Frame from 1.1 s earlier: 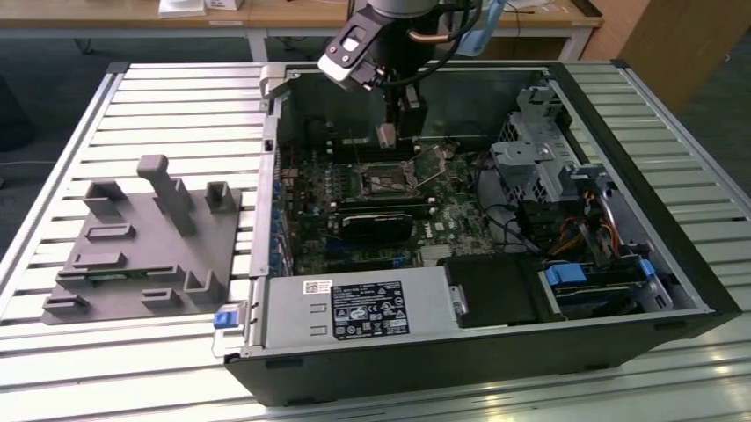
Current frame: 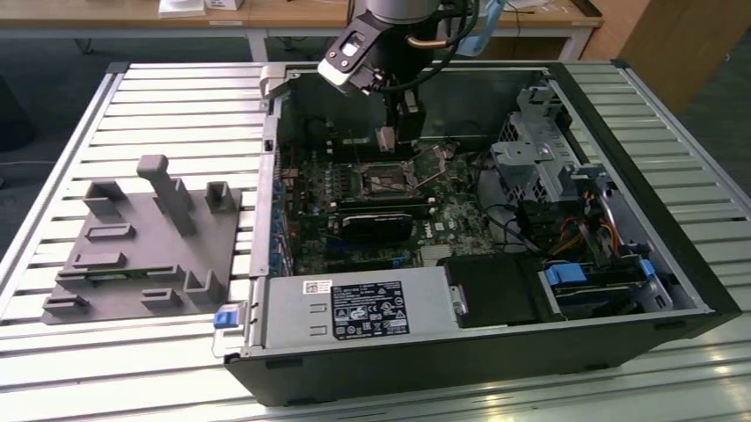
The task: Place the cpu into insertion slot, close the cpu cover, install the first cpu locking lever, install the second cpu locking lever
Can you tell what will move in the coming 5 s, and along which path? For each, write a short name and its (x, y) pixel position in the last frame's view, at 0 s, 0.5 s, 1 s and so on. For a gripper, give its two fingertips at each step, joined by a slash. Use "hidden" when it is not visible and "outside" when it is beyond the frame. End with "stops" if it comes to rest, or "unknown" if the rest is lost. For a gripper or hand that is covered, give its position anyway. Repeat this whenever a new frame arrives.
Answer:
gripper: (401, 160)/(394, 138) (400, 162)/(394, 140) (400, 164)/(394, 142) (399, 165)/(393, 143) (399, 167)/(393, 144) (398, 168)/(392, 146) (398, 170)/(392, 148) stops

